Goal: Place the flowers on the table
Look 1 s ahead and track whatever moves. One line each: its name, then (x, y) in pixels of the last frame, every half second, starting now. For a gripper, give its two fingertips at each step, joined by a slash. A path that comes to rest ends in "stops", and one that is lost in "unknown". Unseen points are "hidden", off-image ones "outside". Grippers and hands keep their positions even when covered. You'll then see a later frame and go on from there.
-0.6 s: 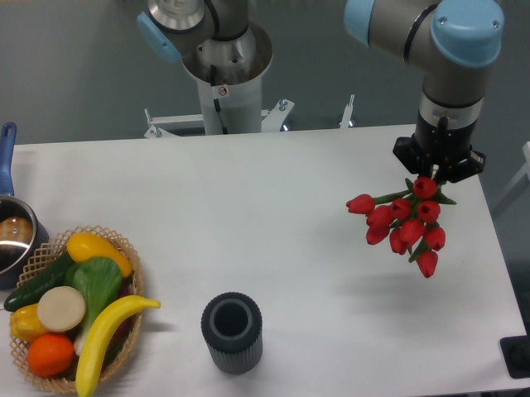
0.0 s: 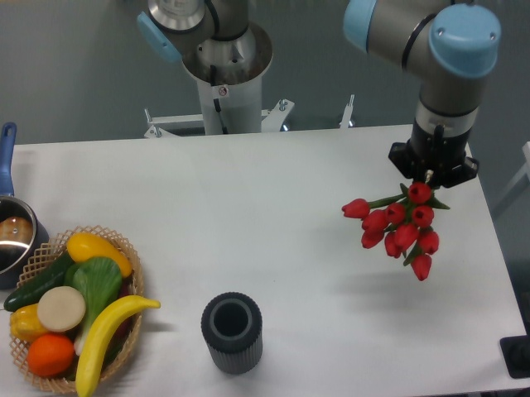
red tulip bouquet: (402, 222) (373, 233) (348, 255)
gripper: (429, 190)/(429, 190) (405, 210)/(391, 206) (422, 211)/(373, 198)

